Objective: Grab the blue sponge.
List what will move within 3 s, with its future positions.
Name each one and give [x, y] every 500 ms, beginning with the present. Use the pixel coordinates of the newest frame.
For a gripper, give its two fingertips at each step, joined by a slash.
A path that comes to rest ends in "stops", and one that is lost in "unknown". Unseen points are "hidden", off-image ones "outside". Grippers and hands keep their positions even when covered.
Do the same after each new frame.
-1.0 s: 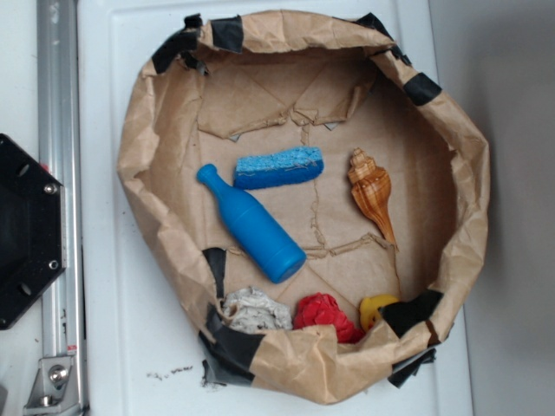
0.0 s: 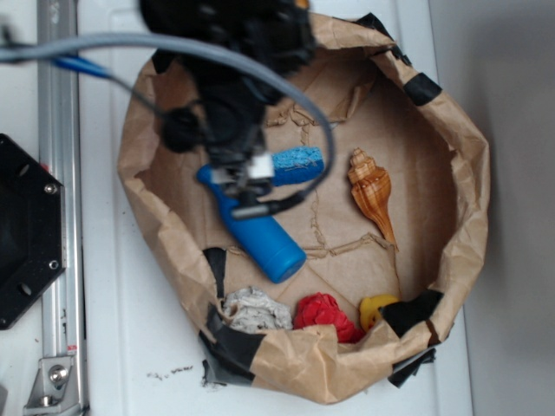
blue sponge: [278, 168] hidden [274, 149] hidden hidden hidden [262, 134]
blue plastic bottle: [254, 228] [254, 228] [221, 236] [204, 240] stops
black robot gripper: [246, 182]/[232, 104] [269, 233]/[264, 144] [272, 204]/[268, 134] [273, 199]/[270, 132] [275, 205]/[272, 139] [265, 197]/[262, 135] [258, 178]/[257, 126]

